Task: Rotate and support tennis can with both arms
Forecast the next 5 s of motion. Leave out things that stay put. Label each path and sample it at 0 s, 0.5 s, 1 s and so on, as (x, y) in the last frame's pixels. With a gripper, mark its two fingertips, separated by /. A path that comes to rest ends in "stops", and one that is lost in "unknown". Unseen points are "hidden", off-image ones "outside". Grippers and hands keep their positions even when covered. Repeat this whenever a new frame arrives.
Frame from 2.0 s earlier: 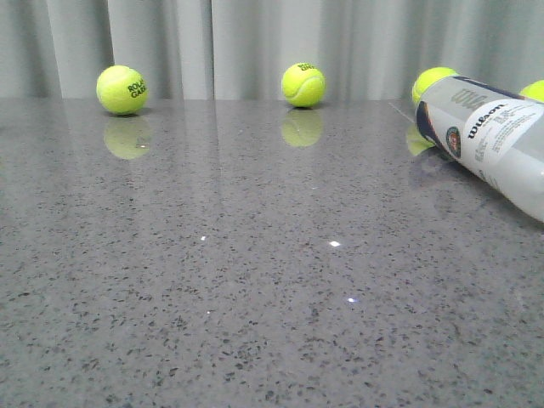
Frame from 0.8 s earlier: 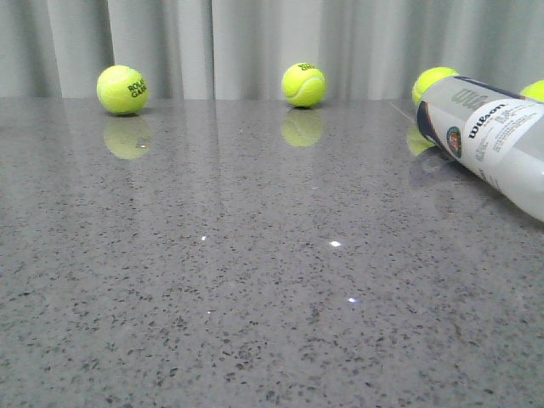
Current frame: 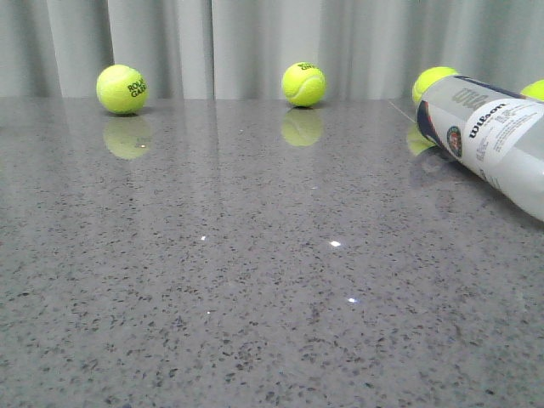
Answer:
white Wilson tennis can: (500, 139) (493, 115) (487, 90) (442, 87) (338, 117) (336, 127) (334, 134) stops
robot's right gripper: outside (471, 84)/outside (461, 132)/(522, 136) (380, 48)/(417, 34) (318, 137)/(320, 104) (315, 154)/(316, 115) (319, 135)/(321, 96) (370, 35)/(372, 26) outside outside outside

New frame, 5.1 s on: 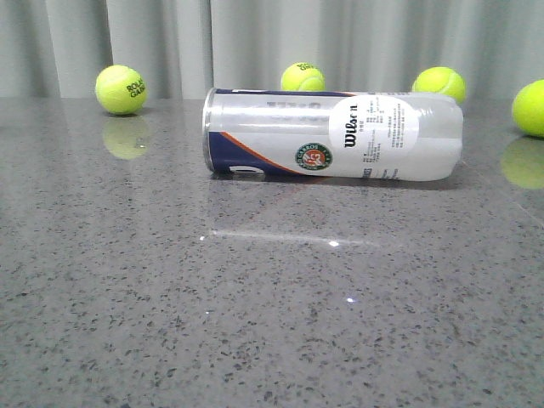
white Wilson tennis can: (333, 134) (333, 133) (333, 133) (333, 133) (333, 134) (356, 128) (371, 106) (324, 43) (236, 58) (210, 61) (210, 55)
robot's left gripper: outside outside outside outside/(34, 13) (182, 100)/(213, 53) (270, 108)/(284, 82) (299, 54)/(300, 49) outside outside outside outside

